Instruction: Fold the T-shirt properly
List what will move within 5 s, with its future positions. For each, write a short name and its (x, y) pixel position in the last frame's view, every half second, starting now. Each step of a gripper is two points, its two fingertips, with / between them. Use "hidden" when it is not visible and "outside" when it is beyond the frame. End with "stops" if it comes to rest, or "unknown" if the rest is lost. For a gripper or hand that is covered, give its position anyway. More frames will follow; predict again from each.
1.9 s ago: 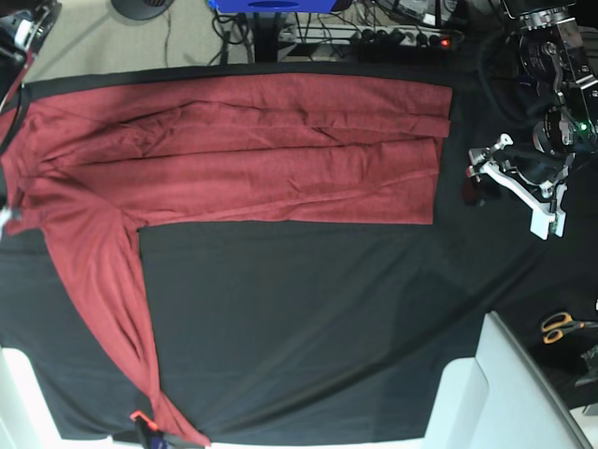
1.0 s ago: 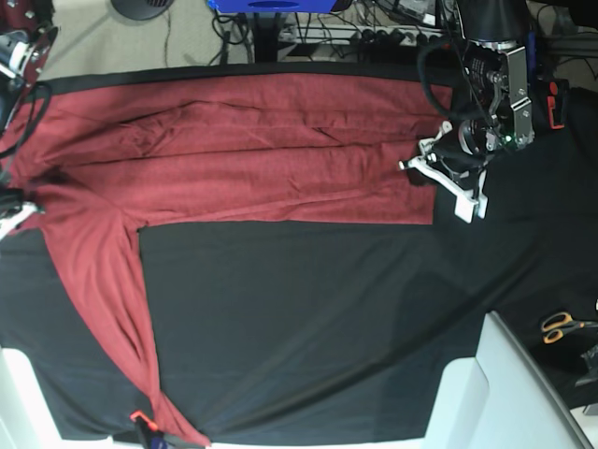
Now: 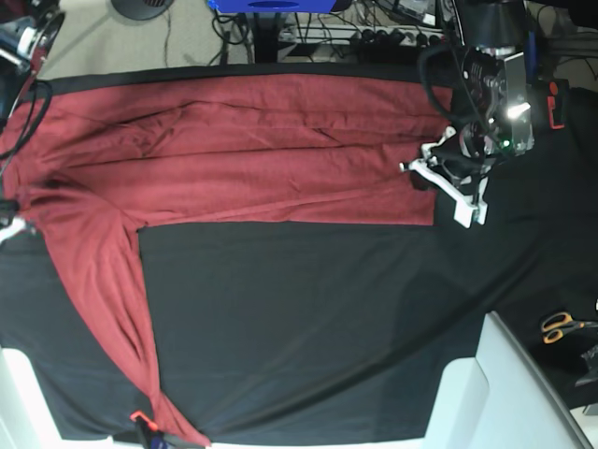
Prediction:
red long-sleeved T-shirt: (207, 172) (207, 172) (207, 172) (207, 172) (207, 172) (208, 171) (210, 168) (212, 165) stops
robot's left gripper: (420, 185)/(420, 185) (470, 192)/(470, 193) (506, 179)/(506, 180) (507, 174)/(507, 174) (507, 175)/(507, 175) (506, 176)/(506, 176) (506, 177)/(506, 177) (503, 165)/(503, 165) stops
robot's right gripper: (1, 247)/(0, 247) (56, 304)/(31, 295) (53, 288)/(30, 277) (63, 271)/(40, 261) (52, 262)/(51, 262) (55, 269)/(54, 269) (57, 237)/(56, 237) (81, 188)/(81, 189) (91, 161)/(90, 161) (70, 154)/(69, 155) (77, 174)/(60, 176)

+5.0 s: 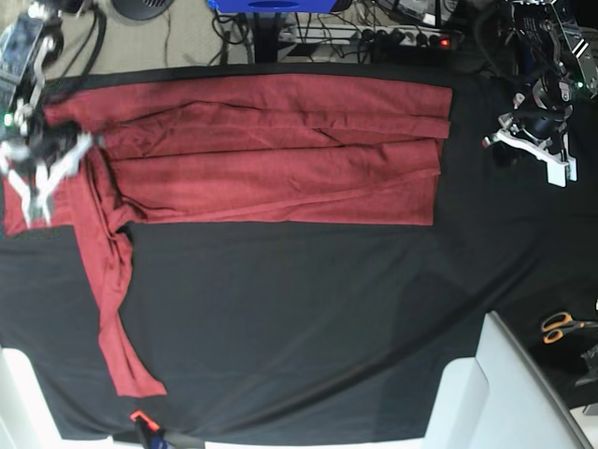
robot's left gripper: (503, 164)/(503, 164) (504, 161)/(504, 161) (502, 157)/(502, 157) (505, 158)/(505, 158) (505, 158)/(505, 158) (506, 165)/(506, 165) (504, 164)/(504, 164) (504, 164)/(504, 164) (504, 164)/(504, 164) (508, 146)/(508, 146) (509, 147)/(509, 147)
robot's right gripper: (77, 174)/(60, 176) (96, 274)/(82, 270) (92, 266)/(79, 261) (86, 265)/(73, 260) (88, 264)/(87, 264) (93, 238)/(93, 238) (141, 182)/(141, 183) (168, 151)/(167, 151) (168, 182)/(138, 196) (119, 287)/(97, 282) (101, 287)/(80, 279)

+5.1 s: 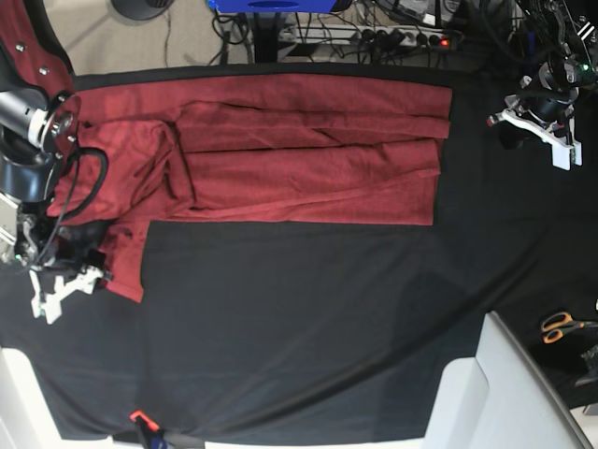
robot's left gripper: (509, 146)/(509, 146) (518, 121)/(518, 121) (525, 114)/(525, 114) (532, 115)/(532, 115) (533, 110)/(533, 110) (533, 110)/(533, 110) (533, 109)/(533, 109) (533, 110)/(533, 110) (533, 110)/(533, 110) (532, 109)/(531, 109) (532, 115)/(532, 115)
robot's right gripper: (102, 287)/(81, 278) (107, 281)/(95, 275) (117, 273)/(115, 273) (234, 183)/(233, 184) (350, 146)/(349, 147) (404, 138)/(403, 139) (417, 127)/(416, 129) (404, 146)/(403, 147) (381, 154)/(377, 160) (229, 265)/(187, 275) (82, 214)/(80, 213)

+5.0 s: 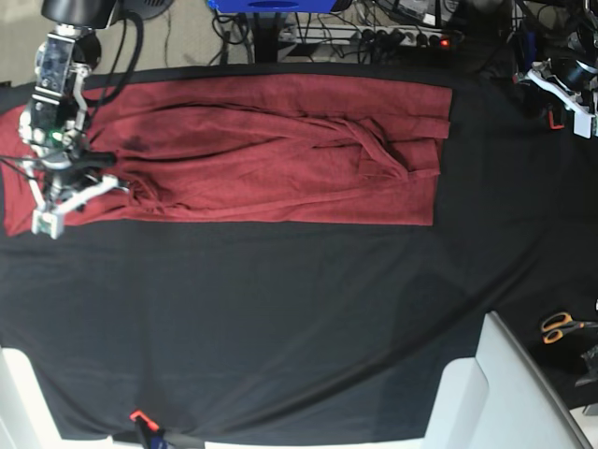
robot's right gripper: (82, 214)/(80, 213) (63, 183)/(63, 183) (31, 175)/(31, 175) (56, 210)/(55, 210) (33, 191)/(32, 191) (17, 200)/(16, 199) (57, 201)/(57, 201) (30, 185)/(29, 185) (26, 183)/(25, 183) (10, 215)/(10, 215) (10, 227)/(10, 227)

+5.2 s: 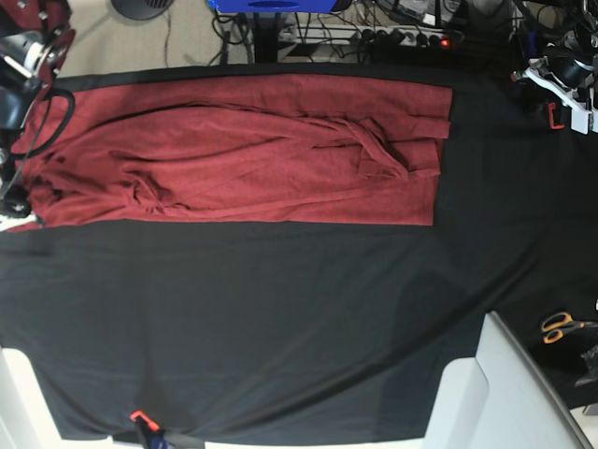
red long-sleeved T-shirt: (221, 151) (221, 151) (221, 151) (221, 151) (221, 151) (220, 151) (213, 151) (184, 152) (161, 152) (151, 153) (147, 154)
robot's left gripper: (529, 110)/(528, 110) (528, 109)/(528, 109) (542, 118)/(511, 122) (471, 152)/(434, 156) (426, 161)/(393, 165) (401, 155)/(391, 156) (402, 170)/(400, 169) (309, 144)/(307, 143) (251, 164)/(249, 162) (209, 175)/(207, 173) (195, 165)/(193, 163)
robot's right gripper: (10, 221)/(10, 221) outside (14, 198)/(13, 198) (31, 179)/(31, 179) (38, 181)/(38, 181) (38, 181)/(38, 181) (41, 178)/(40, 178) (40, 180)/(40, 180) (39, 181)/(38, 181) stops

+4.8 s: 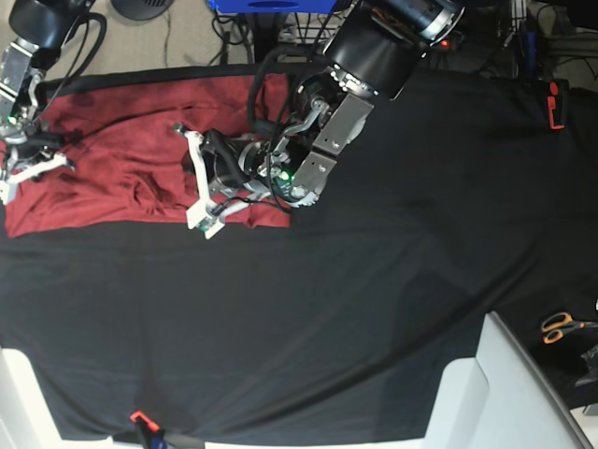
robot's left gripper: (193, 167)/(190, 165) (194, 169)/(191, 167) (196, 185)/(174, 170) (151, 195)/(130, 176) (218, 202)/(218, 202) (250, 178)/(249, 178) (208, 145)/(207, 145) (210, 153)/(209, 152) (230, 170)/(229, 170) (266, 175)/(266, 175) (232, 166)/(232, 166)

